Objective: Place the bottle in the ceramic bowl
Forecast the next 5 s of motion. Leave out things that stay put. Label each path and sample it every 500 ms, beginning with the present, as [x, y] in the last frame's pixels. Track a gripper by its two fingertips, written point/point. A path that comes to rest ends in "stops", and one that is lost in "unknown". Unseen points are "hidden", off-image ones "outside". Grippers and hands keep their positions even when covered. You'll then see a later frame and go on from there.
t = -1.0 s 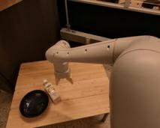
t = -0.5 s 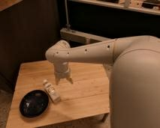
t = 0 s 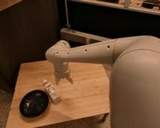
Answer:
black ceramic bowl: [34, 104] [34, 104] [34, 104] [34, 104] [34, 104] [34, 104] [34, 104] [34, 103] [34, 102] [36, 100] [36, 100]
robot's right gripper: [57, 83]/[73, 81] [57, 83]/[73, 81] [57, 83]/[73, 81] [55, 80]/[71, 77] [45, 77]/[59, 71] [43, 79]/[55, 72] [41, 85]/[52, 77] [40, 89]/[52, 81] [43, 90]/[54, 82] [44, 87]/[56, 80] [44, 87]/[56, 80]

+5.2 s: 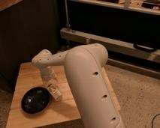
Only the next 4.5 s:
white plastic bottle: [54, 91] [55, 90] [56, 90] [56, 90] [56, 90] [54, 89] [48, 87] [36, 88] [30, 93] [32, 95]
robot's right gripper: [45, 87]/[56, 80] [46, 87]/[58, 81] [47, 86]/[59, 80] [48, 87]/[60, 81] [48, 88]/[59, 82] [50, 86]/[54, 84] [47, 82]/[48, 81] [32, 82]/[33, 81] [23, 88]/[27, 85] [23, 95]/[34, 84]

